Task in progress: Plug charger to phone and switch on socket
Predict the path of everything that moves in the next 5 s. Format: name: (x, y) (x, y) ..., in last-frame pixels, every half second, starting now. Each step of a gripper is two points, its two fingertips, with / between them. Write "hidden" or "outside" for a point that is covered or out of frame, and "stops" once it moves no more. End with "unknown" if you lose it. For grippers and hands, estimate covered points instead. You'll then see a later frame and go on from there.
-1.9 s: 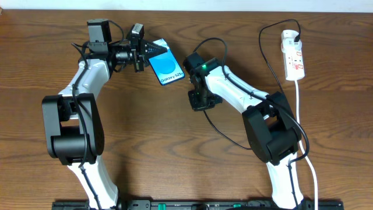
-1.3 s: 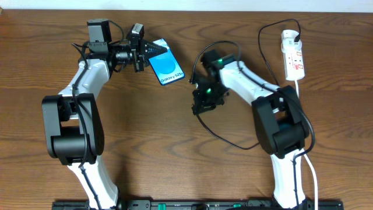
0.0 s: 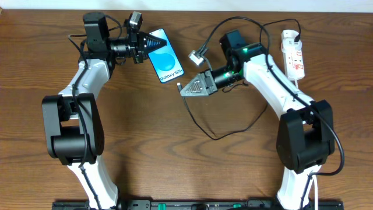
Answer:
blue-screen smartphone: (164, 56) (164, 56) (164, 56) (164, 56) (164, 56) (163, 54) (162, 53) (161, 52) stops
black charger cable: (242, 87) (240, 85) (239, 85) (239, 85) (239, 85) (239, 84) stops
robot's left gripper: (166, 45)/(166, 44) (166, 45)/(166, 44) (166, 45)/(166, 44) (166, 45)/(166, 44) (166, 44)/(166, 44) (165, 44)/(165, 43) (164, 42)/(164, 42) stops
robot's right gripper: (181, 93)/(181, 93) (178, 90)/(178, 90) (177, 90)/(177, 90) (177, 90)/(177, 90) (176, 88)/(176, 88) (176, 87)/(176, 87) (177, 83)/(177, 83) (176, 81)/(176, 81) (175, 78)/(175, 78) stops

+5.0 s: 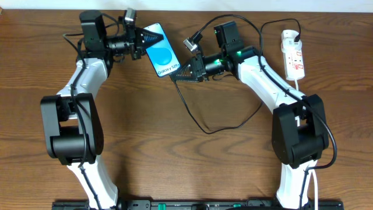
blue-screen smartphone: (161, 50) (164, 53) (179, 60) (195, 73) (199, 92) (189, 100) (187, 100) (186, 100) (185, 99) stops
black charger cable: (238, 82) (239, 83) (245, 88) (256, 94) (261, 100) (256, 101) stops
robot's left gripper: (164, 40)/(164, 39) (167, 42)/(167, 42) (179, 48)/(179, 48) (202, 63)/(202, 63) (203, 83)/(204, 82) (193, 92)/(194, 92) (190, 92)/(192, 91) (185, 92)/(190, 91) (183, 93)/(188, 92) (176, 90)/(185, 89) (172, 89)/(183, 88)
robot's right gripper: (174, 75)/(175, 76) (183, 70)/(185, 73) (202, 62)/(211, 64) (220, 67)/(237, 66) (222, 68)/(240, 67) (222, 69)/(240, 69) (223, 69)/(241, 69) stops

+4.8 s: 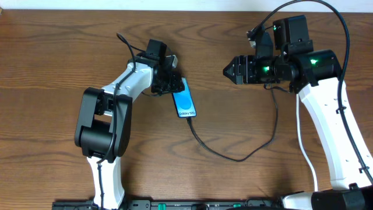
robot's left gripper: (174, 89)/(184, 89) (172, 89)/(182, 88) (152, 80)/(164, 78) (128, 53)/(142, 51) (120, 57)/(150, 53) stops
robot's right gripper: (224, 71)/(243, 71) (225, 72)/(243, 71) (224, 70)/(243, 70) (245, 62)/(261, 63) (311, 54)/(330, 63) (322, 49)/(339, 56) (317, 47)/(334, 55) (305, 52)/(323, 58) (305, 48)/(324, 52) (300, 52)/(320, 55) (303, 50)/(322, 55)

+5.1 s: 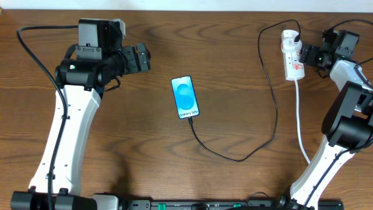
robot's right gripper: (302, 50)/(322, 55) (301, 50)/(321, 56) (301, 50)/(320, 56) (300, 51)/(319, 56) (300, 52)/(319, 57) (299, 52)/(318, 58) (281, 55)/(300, 58) (286, 59)/(309, 64) (300, 50)/(326, 54) (313, 46)/(342, 51) (313, 68)/(352, 70)

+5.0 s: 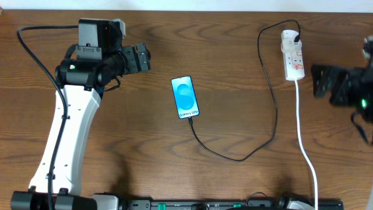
robot's left gripper: (120, 57)/(150, 53) (120, 57)/(150, 53) (120, 57)/(150, 53) (120, 57)/(150, 53) (120, 57)/(150, 53) (120, 57)/(150, 53) (120, 57)/(150, 53) (115, 56)/(146, 53) (106, 85)/(139, 88) (98, 110)/(131, 111) (100, 119)/(132, 120)
robot's right gripper: (313, 68)/(352, 70) (309, 119)/(354, 119) (293, 123)/(338, 115) (273, 118)/(310, 110) (262, 124)/(294, 115) stops

